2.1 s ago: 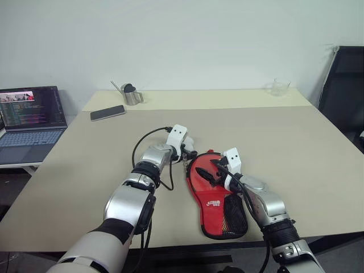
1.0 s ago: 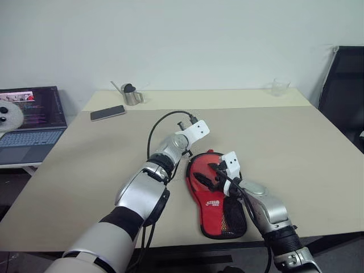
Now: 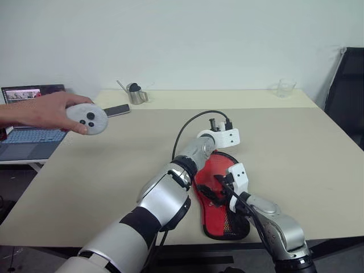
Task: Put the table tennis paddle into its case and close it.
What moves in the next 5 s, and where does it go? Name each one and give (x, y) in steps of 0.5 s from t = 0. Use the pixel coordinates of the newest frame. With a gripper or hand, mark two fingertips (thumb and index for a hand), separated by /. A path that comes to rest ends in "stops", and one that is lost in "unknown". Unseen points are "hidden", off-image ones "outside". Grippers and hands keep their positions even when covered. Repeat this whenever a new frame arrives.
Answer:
white plush zipper charm: (205, 138) (209, 141) (212, 143) (215, 143) (217, 142) (217, 143) (214, 142) (212, 142) (210, 143) (212, 143) (214, 142)
white handheld controller: (84, 119) hidden hidden hidden hidden hidden hidden (14, 157) (25, 161) (23, 164) (5, 161)
left gripper: (205, 137)/(210, 145) (209, 138)/(214, 148) (213, 140)/(217, 152) (216, 140)/(220, 154) (219, 148)/(226, 161) (218, 161)/(230, 171) (210, 166)/(223, 175) (202, 169)/(215, 177) (196, 172)/(210, 179) (201, 172)/(215, 180) (217, 171)/(230, 180)
right gripper: (213, 175)/(197, 186) (220, 175)/(205, 186) (226, 174)/(213, 186) (249, 161)/(238, 174) (259, 128)/(245, 137) (239, 117)/(223, 122) (225, 129)/(210, 131) (214, 138)/(202, 140) (211, 140)/(202, 144) (212, 140)/(204, 145) (214, 139)/(206, 144)
human hand: (86, 131)/(93, 103) (52, 135)/(60, 118) (18, 139)/(26, 132) outside outside outside (1, 151)/(15, 156) (2, 148)/(37, 160) (9, 146)/(49, 165) (11, 154)/(46, 170) (1, 159)/(27, 169)

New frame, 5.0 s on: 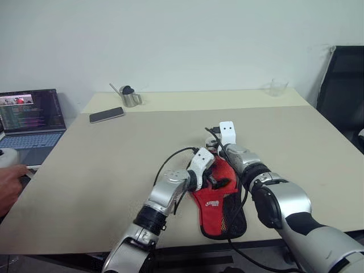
white plush zipper charm: (214, 142) (220, 140) (242, 140) (260, 161) (271, 178) (281, 201) (286, 231) (291, 261) (288, 251) (277, 226) (264, 203)
red and black paddle case: (216, 195) (217, 195) (221, 195) (225, 196) (228, 197) (229, 198) (231, 199) (233, 199) (232, 199) (228, 197) (226, 197)
left gripper: (217, 171)/(230, 180) (224, 168)/(237, 178) (229, 168)/(241, 179) (233, 170)/(245, 181) (235, 171)/(247, 182) (236, 171)/(248, 183) (238, 172)/(250, 184) (240, 172)/(253, 184) (240, 172)/(252, 184) (233, 163)/(247, 177) (198, 142)/(209, 160)
right gripper: (214, 139)/(206, 144) (221, 138)/(213, 142) (243, 136)/(235, 140) (264, 155)/(257, 160) (275, 171)/(269, 176) (284, 193)/(279, 200) (288, 221)/(284, 230) (292, 249)/(289, 260) (287, 236)/(286, 252) (286, 197)/(285, 216) (285, 167)/(285, 185)
human hand: (1, 159)/(27, 169) (0, 161)/(24, 172) (1, 196)/(13, 204) outside outside outside outside outside outside outside outside

